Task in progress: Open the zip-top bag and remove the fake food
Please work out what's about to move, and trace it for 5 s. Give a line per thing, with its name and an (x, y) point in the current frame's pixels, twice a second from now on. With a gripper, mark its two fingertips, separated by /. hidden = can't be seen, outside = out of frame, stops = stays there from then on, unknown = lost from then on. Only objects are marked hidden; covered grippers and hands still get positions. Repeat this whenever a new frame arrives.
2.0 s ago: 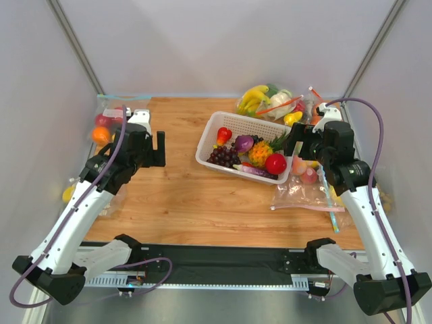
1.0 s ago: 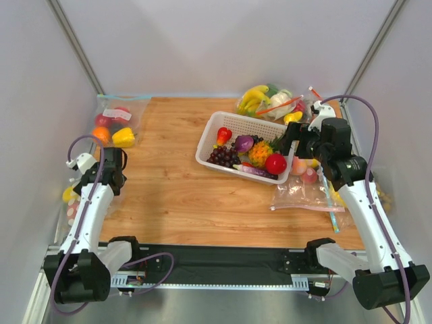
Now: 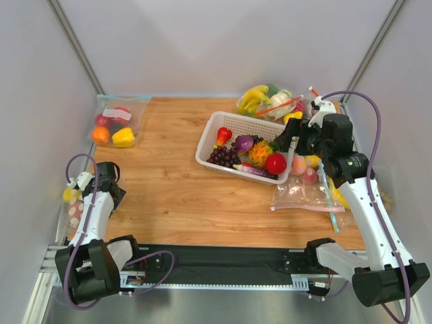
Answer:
polka-dot zip-top bag of fake food: (91, 203) (93, 198) (108, 191) (148, 194) (186, 202) (188, 201) (188, 201) (189, 203) (192, 202) (194, 190) (186, 189)
yellow fake lemon: (71, 194) (76, 193) (93, 196) hidden (176, 192) hidden (173, 189) (174, 192) (178, 192) (184, 178) hidden
robot's left gripper: (108, 212)/(115, 200) (114, 196)/(114, 196) (132, 186)/(132, 186) (174, 193)/(174, 193) (211, 206)/(211, 206) (189, 187)/(211, 194) (149, 196)/(170, 187) (157, 215)/(172, 205) (165, 214)/(165, 214) (169, 191)/(169, 191) (180, 170)/(180, 170)
robot's right gripper: (277, 139)/(301, 140) (278, 138)/(302, 139) (277, 138)/(301, 140) (272, 142)/(294, 144) (272, 142)/(294, 144) (273, 143)/(296, 144) (273, 143)/(296, 145) (274, 142)/(297, 144) (274, 142)/(297, 144) (259, 149)/(281, 147) (208, 166)/(230, 152)

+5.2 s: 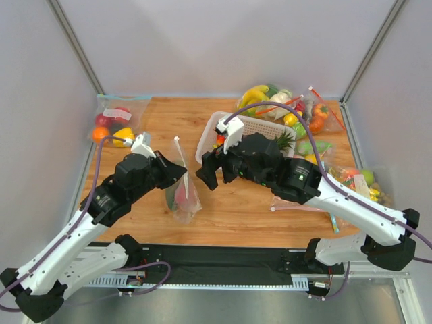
polka-dot zip-top bag of fake food: (183, 189) (195, 184) (202, 181) (208, 180) (231, 178) (231, 183) (231, 187) (231, 194) (223, 194) (221, 201) (223, 208)
yellow fake lemon: hidden hidden hidden hidden (217, 165) (218, 174) (215, 178) (217, 185) (210, 185) (209, 195) (212, 202)
robot's left gripper: (185, 168)/(185, 168) (192, 163)/(192, 163) (192, 164)/(192, 164) (170, 168)/(186, 165) (167, 160)/(187, 161) (184, 156)/(201, 164) (194, 162)/(206, 172) (208, 170)/(208, 171) (202, 176)/(202, 176) (202, 185)/(202, 185) (207, 192)/(207, 192)
robot's right gripper: (198, 171)/(219, 155) (186, 186)/(205, 170) (190, 187)/(199, 178) (203, 176)/(203, 176) (234, 159)/(234, 159) (240, 171)/(240, 171) (236, 175)/(236, 175) (237, 180)/(237, 180) (243, 183)/(245, 178) (233, 172)/(238, 163) (213, 170)/(218, 164)

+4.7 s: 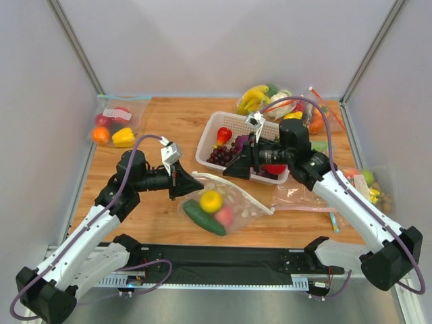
polka-dot zip-top bag of fake food: (221, 205) (223, 210) (224, 212) (224, 213) (224, 215) (223, 216) (222, 218) (225, 218) (230, 215) (231, 212) (233, 211)
yellow fake lemon: (211, 201) (213, 203) (214, 205) (214, 208) (213, 209) (212, 210) (212, 210) (215, 210) (219, 208) (221, 205) (221, 205)
robot's left gripper: (204, 186)/(204, 186) (208, 192)/(208, 192) (208, 193)/(208, 193) (208, 195)/(208, 195) (208, 195)/(208, 195) (206, 199)/(206, 199) (205, 201)/(205, 201) (202, 195)/(205, 201) (197, 179)/(206, 192) (208, 180)/(214, 192) (213, 188)/(213, 188)
robot's right gripper: (223, 171)/(228, 163) (207, 175)/(211, 171) (201, 180)/(203, 176) (198, 181)/(200, 177) (199, 185)/(202, 181) (196, 188)/(197, 186) (198, 192)/(200, 190) (202, 189)/(202, 189) (208, 186)/(208, 186) (208, 184)/(208, 184) (210, 183)/(211, 183)

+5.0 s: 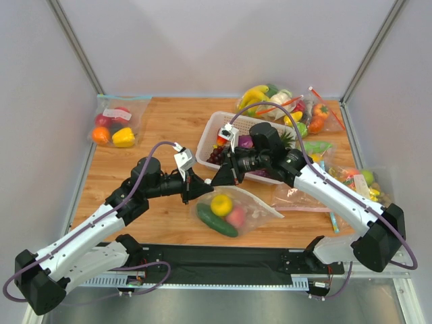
polka-dot zip-top bag of fake food: (234, 211) (234, 213) (234, 215) (234, 216) (234, 216) (234, 218) (234, 219) (234, 220) (230, 219) (223, 214) (216, 207)
yellow fake lemon: (221, 205) (221, 207) (222, 208) (222, 209) (221, 209) (222, 210) (222, 211) (221, 211) (219, 210) (216, 207) (213, 203)
robot's left gripper: (213, 188)/(213, 188) (215, 191)/(215, 191) (216, 194)/(216, 194) (216, 195)/(216, 195) (216, 196)/(216, 196) (216, 197)/(216, 197) (216, 198)/(216, 198) (216, 198)/(216, 198) (212, 193)/(212, 193) (207, 184)/(207, 184) (195, 176)/(195, 176)
robot's right gripper: (210, 183)/(211, 183) (210, 185)/(212, 179) (209, 187)/(210, 182) (208, 186)/(209, 180) (208, 187)/(209, 183) (210, 190)/(210, 187) (210, 191)/(210, 189) (211, 192)/(211, 191) (215, 195)/(215, 194) (221, 193)/(221, 192) (225, 197)/(225, 196)

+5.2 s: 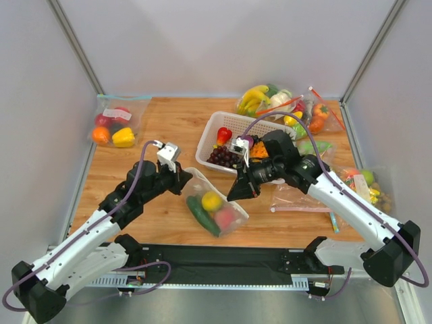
polka-dot zip-top bag of fake food: (214, 205) (207, 199) (209, 198) (221, 206) (223, 207) (224, 207) (225, 207) (226, 206) (225, 208) (222, 211) (224, 208)
yellow fake lemon: (211, 201) (205, 194) (207, 194) (214, 200) (216, 201) stops
robot's left gripper: (191, 174)/(191, 174) (181, 170)/(181, 170) (185, 170)/(185, 170) (203, 180)/(203, 180) (206, 183)/(206, 183) (206, 183)/(206, 183) (206, 182)/(207, 184) (198, 170)/(204, 174) (206, 180)/(214, 181) (207, 179)/(215, 180) (211, 181)/(211, 181)
robot's right gripper: (227, 198)/(227, 197) (235, 200)/(235, 199) (240, 203)/(241, 201) (236, 179)/(242, 171) (225, 177)/(231, 171) (219, 181)/(225, 174) (219, 185)/(220, 185) (222, 179)/(222, 179) (219, 182)/(219, 182) (217, 184)/(217, 184) (221, 179)/(221, 179)

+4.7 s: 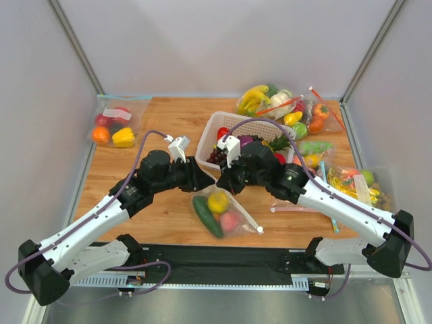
polka-dot zip-top bag of fake food: (222, 211) (226, 204) (244, 197) (246, 201) (246, 204) (247, 205) (251, 207) (257, 208) (262, 208) (265, 208) (267, 207)
yellow fake lemon: (218, 202) (219, 200) (243, 191) (248, 197) (248, 200) (248, 201) (250, 201) (252, 200) (255, 198) (257, 199) (258, 204)
robot's left gripper: (209, 180)/(214, 180) (207, 182)/(207, 182) (206, 186)/(206, 186) (203, 191)/(209, 197) (226, 181)/(232, 188) (234, 187)/(241, 194) (243, 195)/(251, 202) (240, 189)/(258, 201) (245, 190)/(262, 203) (253, 196)/(264, 206) (254, 196)/(262, 203)
robot's right gripper: (217, 183)/(217, 183) (235, 169)/(235, 169) (272, 166)/(273, 166) (265, 185)/(265, 185) (259, 185)/(259, 185) (260, 190)/(260, 190) (260, 191)/(260, 191) (259, 192)/(259, 192) (262, 194)/(262, 194) (263, 196)/(263, 196) (259, 197)/(260, 196)

